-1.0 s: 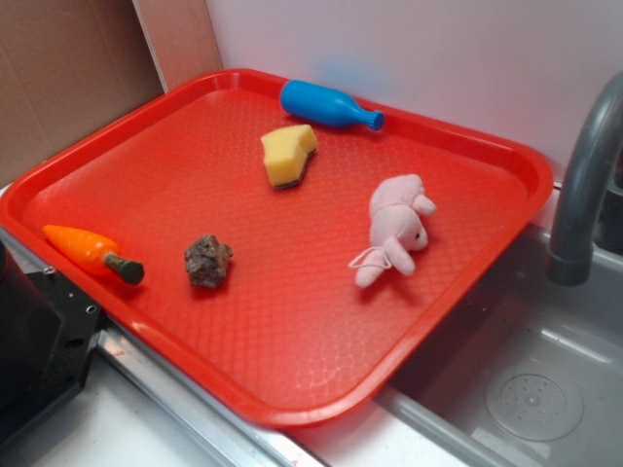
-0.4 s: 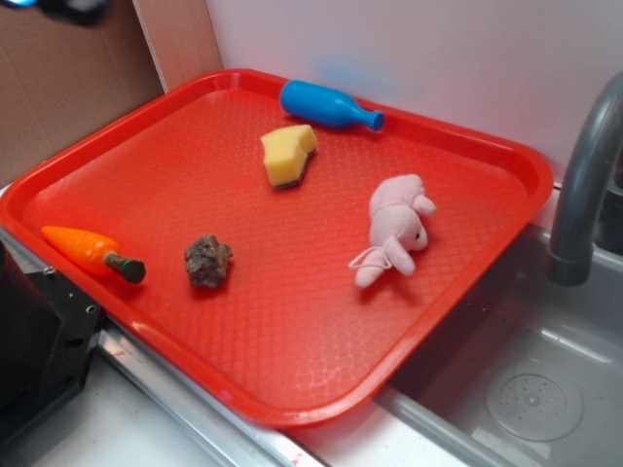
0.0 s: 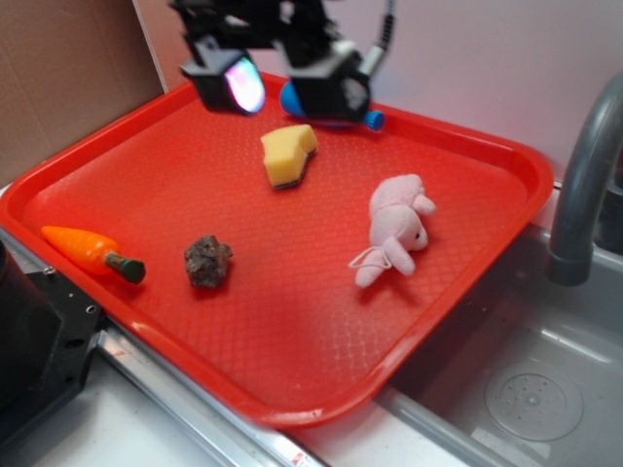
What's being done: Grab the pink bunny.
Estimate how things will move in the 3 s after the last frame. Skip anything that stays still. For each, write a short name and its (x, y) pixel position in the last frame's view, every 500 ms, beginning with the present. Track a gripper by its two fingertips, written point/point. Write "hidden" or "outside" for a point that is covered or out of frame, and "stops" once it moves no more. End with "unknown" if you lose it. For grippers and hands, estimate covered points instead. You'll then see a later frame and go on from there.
pink plush bunny: (395, 226) (395, 226) (358, 220) (271, 210) (116, 114) (17, 21) (39, 10)
robot's right gripper: (245, 108)/(324, 112) (382, 171)/(462, 182) (360, 220)/(425, 234) (307, 226)/(346, 238) (139, 86)/(166, 104) (47, 5)/(72, 21) (125, 3)/(151, 16)

